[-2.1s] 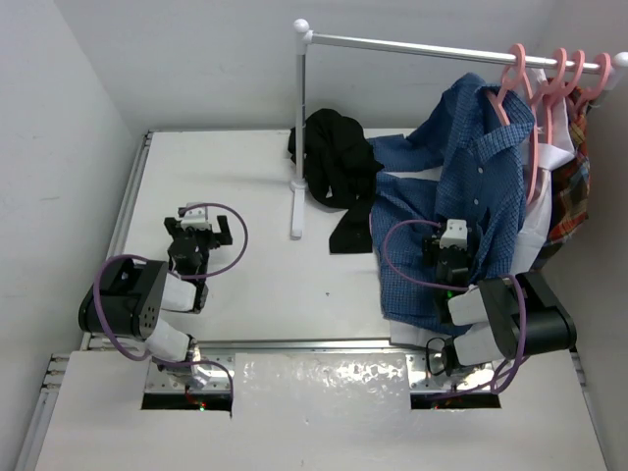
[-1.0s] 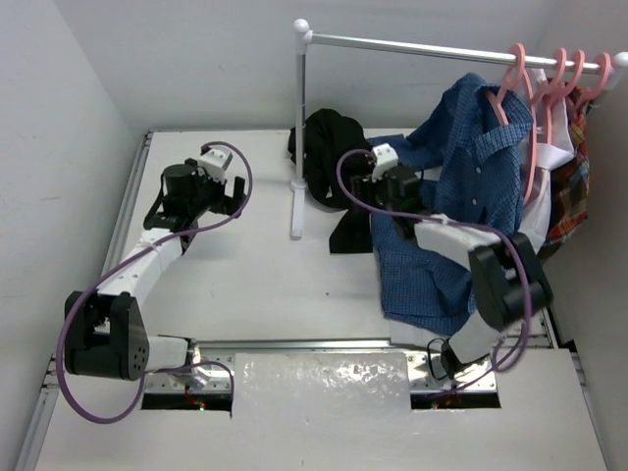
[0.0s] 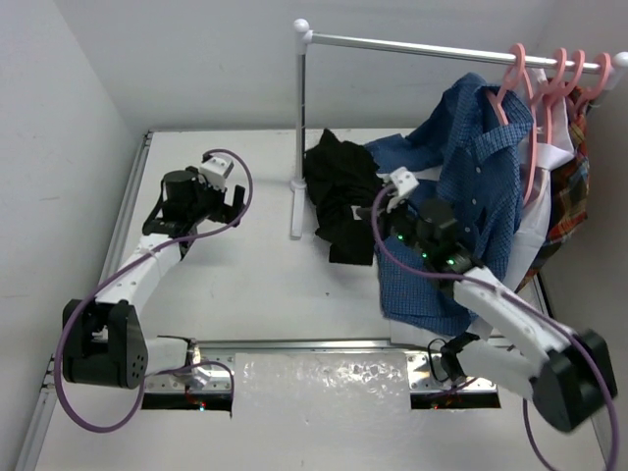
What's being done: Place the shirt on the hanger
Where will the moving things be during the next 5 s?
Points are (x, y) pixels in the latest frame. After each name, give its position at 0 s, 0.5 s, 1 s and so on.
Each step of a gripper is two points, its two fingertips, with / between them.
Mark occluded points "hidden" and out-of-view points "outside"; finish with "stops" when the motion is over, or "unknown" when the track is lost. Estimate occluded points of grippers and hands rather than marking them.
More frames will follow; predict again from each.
black shirt: (345, 194) (354, 228) (359, 238) (352, 247) (312, 300) (311, 301) (302, 283) (279, 232) (274, 215) (274, 234) (274, 234)
left gripper: (193, 168)/(241, 185) (191, 164)/(240, 184) (193, 166)/(242, 188) (195, 167)/(242, 189) (207, 180)/(245, 203) (264, 237)/(259, 263) (257, 225)/(255, 230) (220, 177)/(225, 181) (217, 196)/(228, 214) (217, 205)/(244, 247) (214, 194)/(232, 208)
right gripper: (361, 212)/(365, 209) (386, 212)/(395, 197) (360, 225)/(371, 196) (322, 251)/(320, 230) (269, 299)/(273, 292) (311, 241)/(324, 224) (314, 221)/(317, 218) (307, 178)/(311, 175) (323, 202)/(330, 192) (330, 237)/(344, 209) (301, 219)/(305, 190)

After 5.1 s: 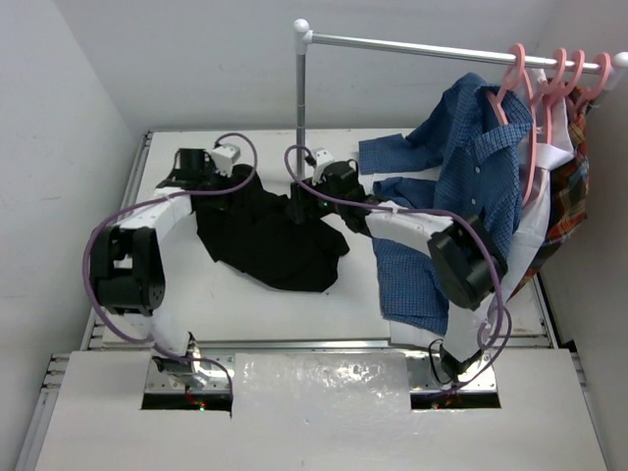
black shirt: (274, 234) (270, 223) (266, 204) (276, 212) (294, 237) (299, 241) (299, 241) (299, 241) (298, 231) (299, 237) (299, 243)
left gripper: (214, 192)/(230, 201) (222, 187)/(226, 189) (202, 146)/(206, 150) (222, 153)/(231, 162) (272, 197)/(290, 216) (267, 205)/(287, 222) (229, 189)/(253, 194) (235, 200)/(243, 204) (221, 177)/(225, 181) (217, 188)/(230, 200) (234, 208)/(247, 220)
right gripper: (296, 216)/(298, 186) (314, 210)/(317, 206) (338, 190)/(342, 187) (356, 206)/(360, 201) (370, 221)/(374, 209) (362, 222)/(366, 193) (315, 209)/(317, 185) (314, 223)/(314, 208) (347, 207)/(351, 203) (349, 215)/(353, 211) (348, 226)/(352, 222)

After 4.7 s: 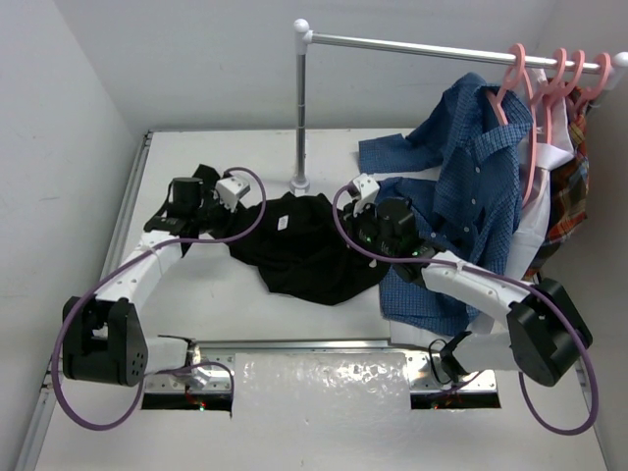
left gripper: (218, 199)/(235, 216) (249, 216)/(258, 225) (257, 221)/(262, 226) (240, 207)/(244, 211) (227, 221)/(230, 225) (225, 225)/(228, 229) (225, 225)/(228, 229) (225, 225)/(228, 229) (222, 214)/(229, 237) (235, 200)/(258, 234) (247, 204)/(268, 235)
right gripper: (344, 222)/(348, 218) (351, 231)/(355, 227) (358, 236)/(362, 232) (366, 240)/(370, 237) (382, 238)/(386, 234) (340, 259)/(361, 237) (306, 252)/(323, 229) (304, 245)/(314, 229) (303, 229)/(307, 225) (308, 210)/(312, 206) (311, 203)/(315, 199)

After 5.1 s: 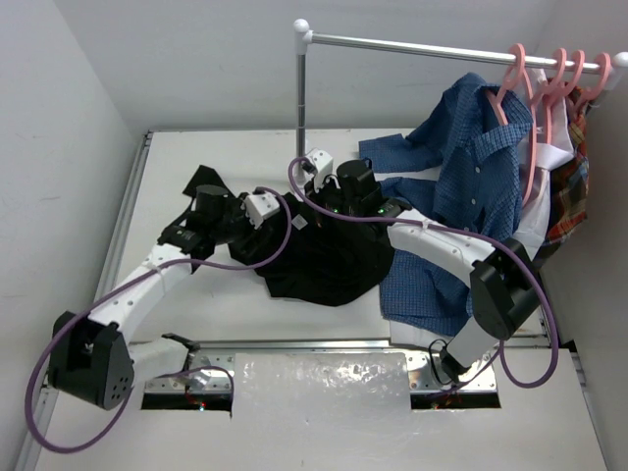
pink hanger: (538, 123) (538, 123) (538, 123) (538, 123) (538, 124) (537, 125) (536, 126) (536, 126) (539, 119) (538, 126) (532, 143)
left gripper: (249, 207)/(270, 235) (255, 222)/(261, 229) (253, 209)/(257, 213) (252, 205)/(256, 209) (252, 205)/(256, 209) (252, 205)/(256, 209) (252, 205)/(256, 209) (252, 205)/(256, 209) (252, 205)/(256, 209) (252, 203)/(256, 207) (252, 197)/(256, 200)
right gripper: (312, 202)/(316, 198) (315, 202)/(318, 195) (348, 192)/(346, 164) (478, 124)/(485, 88) (541, 135)/(556, 105) (530, 136)/(549, 106) (522, 139)/(541, 111) (524, 140)/(532, 132) (529, 138)/(534, 132) (528, 146)/(533, 140) (522, 166)/(527, 159)

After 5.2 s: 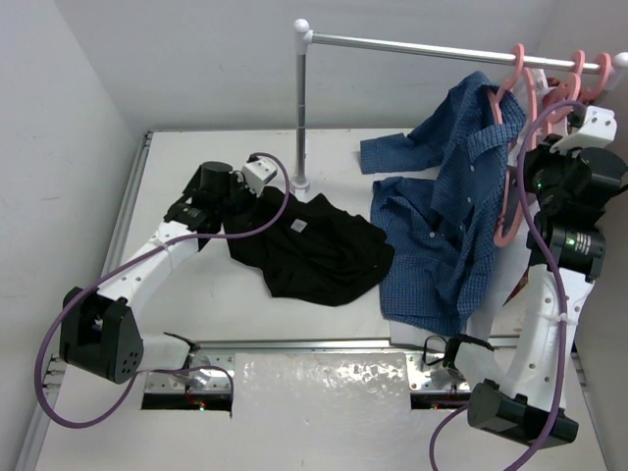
pink hanger: (530, 150) (527, 165) (550, 178) (504, 157) (466, 143) (432, 156) (365, 199) (351, 221) (337, 243) (334, 238) (322, 228)
left gripper: (252, 194)/(256, 198) (252, 192)/(256, 196) (252, 191)/(256, 195) (253, 190)/(257, 194) (253, 187)/(257, 191) (250, 184)/(254, 188) stops
right gripper: (520, 174)/(524, 167) (518, 193)/(522, 186) (530, 222)/(535, 215) (499, 191)/(503, 186) (472, 167)/(476, 164) (441, 173)/(445, 169) (377, 209)/(381, 204) (363, 230)/(367, 225) (348, 251)/(352, 245) (346, 244)/(350, 239) (338, 233)/(342, 228)

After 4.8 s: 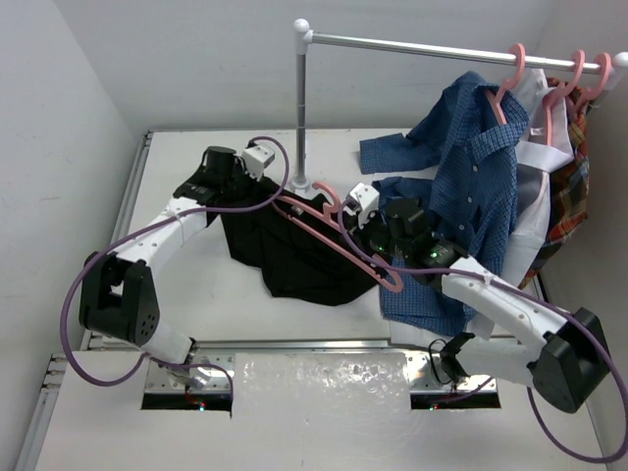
pink hanger: (332, 234) (310, 222) (302, 220) (303, 224) (303, 228) (298, 232) (280, 224) (283, 208) (281, 209) (276, 221) (275, 216)
left gripper: (251, 181)/(255, 184) (245, 183)/(252, 192) (255, 197)/(270, 229) (238, 184)/(249, 253) (257, 181)/(258, 241) (265, 213)/(265, 235) (257, 224)/(258, 231) (259, 214)/(262, 220) (256, 216)/(259, 222) (248, 225)/(251, 231) (248, 220)/(251, 226)
right gripper: (346, 237)/(350, 233) (327, 228)/(331, 222) (320, 226)/(323, 220) (323, 229)/(326, 223) (320, 232)/(323, 226) (317, 235)/(320, 229) (322, 233)/(335, 197) (359, 235)/(363, 210) (353, 241)/(357, 229) (369, 219)/(373, 214) (367, 204)/(371, 200)

